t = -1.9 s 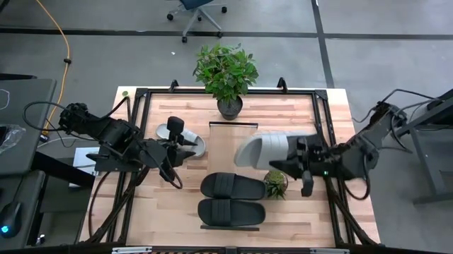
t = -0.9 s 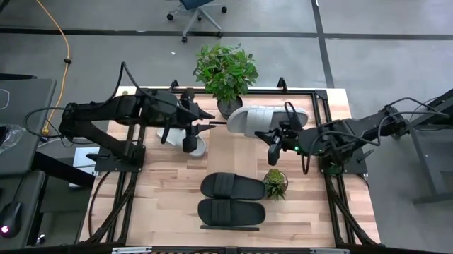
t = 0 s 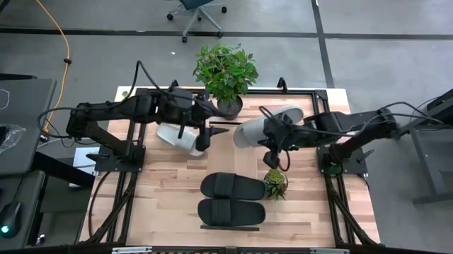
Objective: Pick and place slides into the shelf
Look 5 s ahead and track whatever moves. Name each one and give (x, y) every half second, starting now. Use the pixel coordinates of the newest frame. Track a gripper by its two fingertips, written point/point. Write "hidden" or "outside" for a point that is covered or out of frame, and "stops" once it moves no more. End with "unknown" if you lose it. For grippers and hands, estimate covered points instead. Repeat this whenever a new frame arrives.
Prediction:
light grey slide: (268, 126) (256, 126) (249, 123) (244, 121) (242, 119) stops
robot's left gripper: (228, 117)/(228, 129) (231, 111)/(231, 123) (231, 110)/(232, 122) (235, 110)/(235, 122) (236, 109)/(237, 121) (236, 108)/(237, 120) (235, 109)/(236, 121) (235, 111)/(236, 119) (235, 114)/(235, 116) stops
robot's right gripper: (259, 141)/(259, 141) (250, 144)/(250, 144) (245, 143)/(245, 143) (243, 140)/(243, 140) (240, 139)/(240, 139) (237, 139)/(237, 139) (235, 140)/(235, 140) (234, 140)/(234, 140) (235, 140)/(235, 140) (237, 135)/(237, 131) (260, 108)/(264, 103)

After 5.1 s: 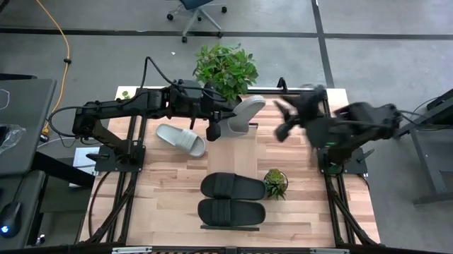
light grey slide: (240, 118) (245, 102) (250, 87) (251, 79) (248, 76) (249, 74) (253, 73) (256, 75) (256, 73) stops
robot's left gripper: (235, 112)/(235, 114) (245, 99)/(245, 101) (236, 76)/(236, 78) (236, 75)/(236, 77) (236, 75)/(236, 77) (228, 69)/(228, 70) (236, 69)/(236, 71) (241, 69)/(241, 71) stops
robot's right gripper: (273, 101)/(277, 97) (300, 116)/(304, 111) (298, 129)/(301, 126) (305, 127)/(308, 123) (302, 160)/(302, 152) (312, 110)/(312, 104) (289, 103)/(290, 92) (282, 106)/(281, 95) (283, 109)/(282, 96) (277, 111)/(277, 98) (271, 107)/(270, 97)

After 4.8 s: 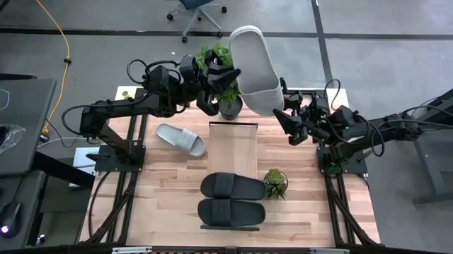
light grey slide: (256, 71) (256, 71) (272, 66) (278, 75) (267, 104) (249, 140) (243, 150) (238, 158) stops
robot's left gripper: (240, 67)/(239, 69) (240, 68)/(240, 69) (240, 69)/(240, 75) (246, 96)/(242, 109) (223, 129)/(219, 136) (207, 138)/(205, 142) (196, 146)/(195, 150) stops
robot's right gripper: (274, 109)/(273, 96) (268, 104)/(268, 98) (271, 98)/(271, 97) (293, 104)/(293, 104) (293, 119)/(293, 119) (273, 145)/(273, 145) (261, 151)/(261, 151) (260, 157)/(260, 156) (260, 159)/(260, 159) stops

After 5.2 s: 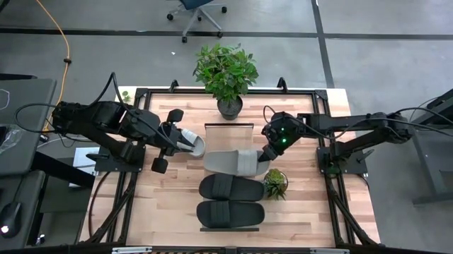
robot's left gripper: (194, 147)/(193, 151) (194, 147)/(192, 151) (193, 148)/(192, 151) (194, 147)/(193, 151) (213, 159)/(211, 162) (218, 159)/(216, 162) (220, 163)/(219, 166) (220, 167)/(219, 170) (220, 168)/(218, 170) (220, 168)/(218, 171) (218, 162)/(217, 165)
robot's right gripper: (259, 162)/(260, 161) (256, 158)/(259, 156) (257, 151)/(260, 148) (256, 153)/(260, 150) (255, 152)/(260, 149) (255, 153)/(259, 149) (253, 155)/(258, 151) (253, 155)/(258, 151) (254, 153)/(258, 149) (260, 144)/(266, 140) (257, 137)/(262, 133)

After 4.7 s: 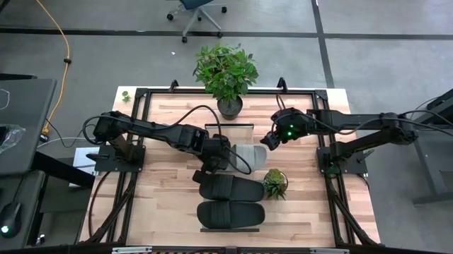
robot's left gripper: (220, 168)/(218, 171) (213, 155)/(212, 157) (201, 148)/(200, 151) (199, 146)/(198, 149) (196, 143)/(196, 146) (179, 128)/(178, 131) (164, 125)/(164, 128) (173, 141)/(174, 143) (175, 136)/(176, 138) (177, 131)/(178, 135) (179, 133)/(182, 138)
robot's right gripper: (260, 141)/(266, 138) (256, 137)/(259, 135) (251, 141)/(252, 140) (246, 147)/(246, 146) (244, 142)/(245, 141) (252, 138)/(252, 137) (266, 140)/(266, 139) (267, 144)/(267, 143) stops

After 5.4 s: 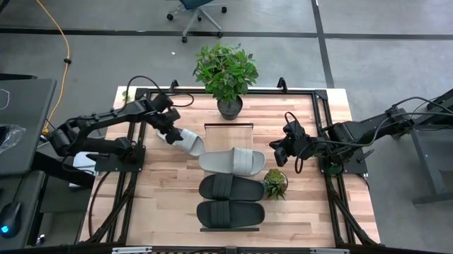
light grey slide: (181, 140) (181, 140) (182, 140) (182, 140) (183, 140) (180, 140) (176, 133) (172, 127) (169, 126) (166, 125) (164, 124)
robot's left gripper: (179, 134)/(182, 139) (181, 135)/(184, 140) (182, 136)/(185, 139) (183, 136)/(184, 138) (183, 137)/(183, 137) (179, 139)/(179, 139) (176, 133)/(176, 133) (172, 128)/(172, 128) (170, 127)/(170, 127) (167, 126)/(167, 126) (163, 126)/(163, 126)

